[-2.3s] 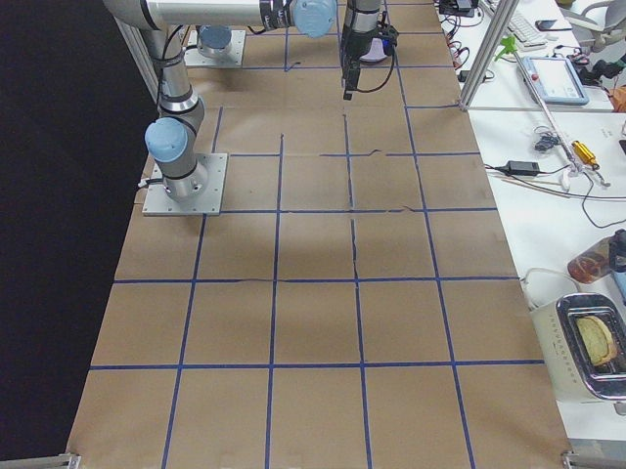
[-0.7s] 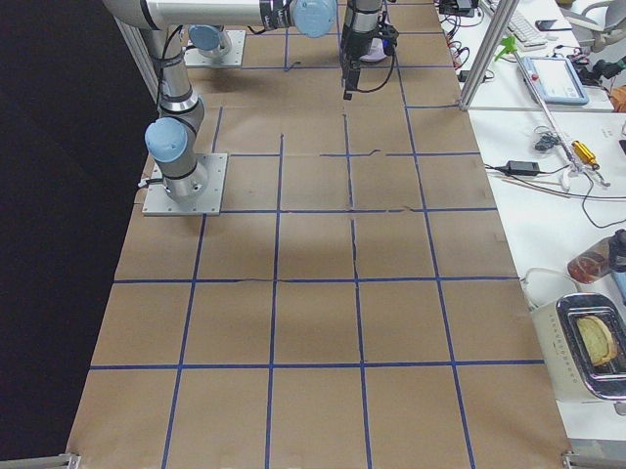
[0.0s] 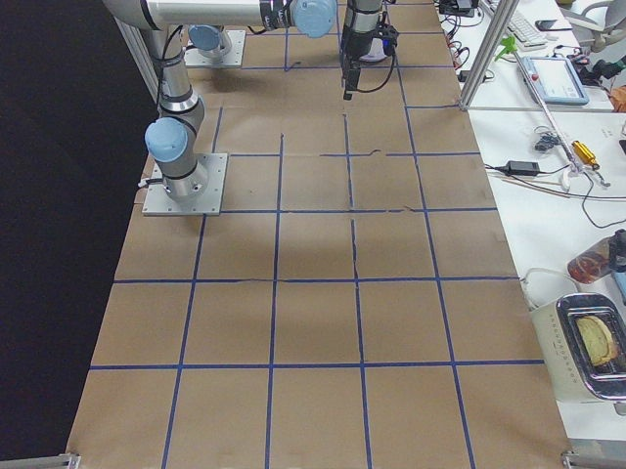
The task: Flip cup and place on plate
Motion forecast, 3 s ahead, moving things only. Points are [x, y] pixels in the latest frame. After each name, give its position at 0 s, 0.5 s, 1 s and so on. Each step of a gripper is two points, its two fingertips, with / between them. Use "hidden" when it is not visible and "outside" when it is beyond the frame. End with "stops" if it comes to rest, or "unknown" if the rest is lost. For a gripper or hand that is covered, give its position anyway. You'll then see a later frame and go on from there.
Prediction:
right gripper: [373, 48]/[372, 42] [372, 36]/[371, 29] [372, 27]/[371, 20] outside outside outside outside

